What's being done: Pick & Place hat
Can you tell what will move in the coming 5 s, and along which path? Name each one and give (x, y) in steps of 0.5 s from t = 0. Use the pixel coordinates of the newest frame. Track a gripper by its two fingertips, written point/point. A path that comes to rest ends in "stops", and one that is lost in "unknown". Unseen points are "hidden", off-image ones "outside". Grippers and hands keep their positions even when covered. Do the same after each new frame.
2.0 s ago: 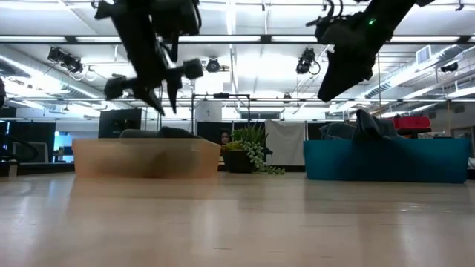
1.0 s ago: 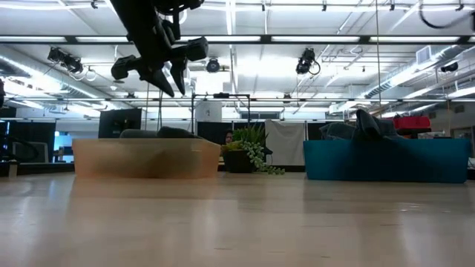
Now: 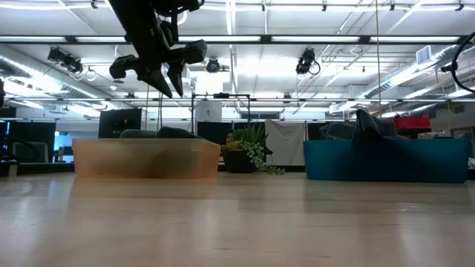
dark knit hat: hidden hidden hidden (433, 65) (297, 77) (234, 86) (229, 81) (229, 83) (230, 90) (232, 96) (220, 91)
robot's left gripper: (173, 95)/(182, 94) (173, 95)/(182, 94) (173, 94)/(182, 94) (185, 82)/(193, 81) outside outside (215, 21)/(220, 18) (232, 36)/(236, 33) (223, 57)/(228, 56) (235, 51)/(245, 45) (232, 65)/(240, 65)
robot's right gripper: outside outside outside outside (301, 72)/(301, 72) (252, 84)/(252, 84) (247, 79)/(247, 79) (248, 83)/(248, 83) (253, 88)/(253, 88) (256, 94)/(257, 94) (249, 85)/(249, 86)

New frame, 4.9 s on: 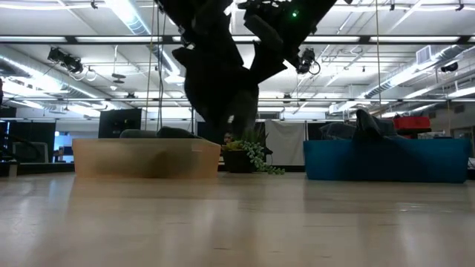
dark knit hat: (220, 92) (220, 89) (219, 87) (218, 85) (198, 90) (177, 96) (147, 111) (180, 132) (178, 131) (178, 130) (167, 133)
robot's left gripper: (233, 66)/(241, 65) (231, 62)/(238, 64) (228, 69)/(231, 70) (221, 77)/(221, 77) (181, 72)/(182, 72) (159, 81)/(160, 81) (129, 94)/(130, 94) (155, 126)/(159, 126) (150, 112)/(163, 114) (168, 103)/(171, 104) (156, 140)/(156, 140)
robot's right gripper: (246, 83)/(246, 83) (251, 88)/(251, 88) (250, 85)/(250, 85) (251, 87)/(253, 88) (303, 98)/(306, 98) (306, 99)/(308, 99) (305, 107)/(307, 106) (309, 121)/(310, 120) stops

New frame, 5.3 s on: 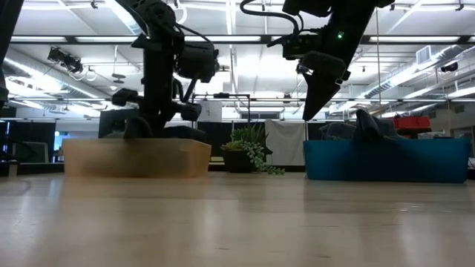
dark knit hat: (161, 134) (180, 128) (180, 128) (178, 126) (175, 124) (173, 122) (174, 123) (175, 125) (176, 132) stops
translucent orange bin: (137, 158) (146, 158) stops
robot's left gripper: (157, 139)/(157, 139) (170, 113)/(171, 114) (167, 113)/(175, 119) (157, 112)/(163, 118) (156, 122)/(162, 126) (162, 112)/(163, 112) (161, 101)/(163, 101) (160, 103)/(162, 103) (154, 129)/(156, 130) (158, 139)/(161, 141) (160, 137)/(163, 138)

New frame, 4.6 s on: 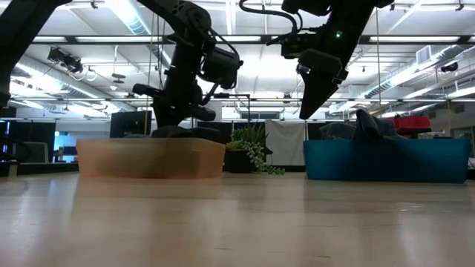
robot's left gripper: (163, 141)/(165, 142) (155, 130)/(159, 132) (153, 93)/(158, 95) (128, 22)/(132, 22) (100, 50)/(102, 48) (99, 66)/(98, 62) (111, 9)/(103, 2) (130, 87)/(127, 84) (131, 80)/(128, 77) (132, 85)/(132, 83) (133, 60)/(133, 57)
robot's right gripper: (301, 118)/(303, 117) (301, 118)/(303, 117) (309, 118)/(311, 117) (351, 53)/(352, 56) (378, 21)/(374, 31) (395, 17)/(385, 26) (410, 7)/(396, 14) (413, 13)/(399, 21) (411, 25)/(397, 32) (417, 22)/(401, 30) (415, 23)/(400, 32)

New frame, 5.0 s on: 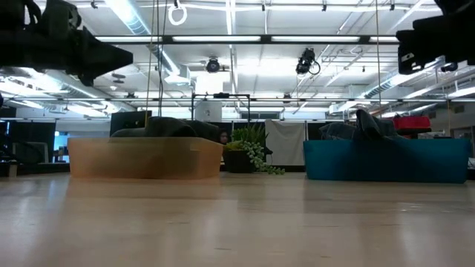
robot's left gripper: (133, 60)/(133, 57) (130, 61)/(130, 57) (130, 64)/(130, 60) (125, 58)/(124, 53) (125, 71)/(125, 67) (127, 76)/(126, 72) (124, 70)/(121, 65) (124, 66)/(121, 62) stops
robot's right gripper: (415, 23)/(400, 32) (413, 34)/(398, 43) (409, 45)/(395, 53) stops

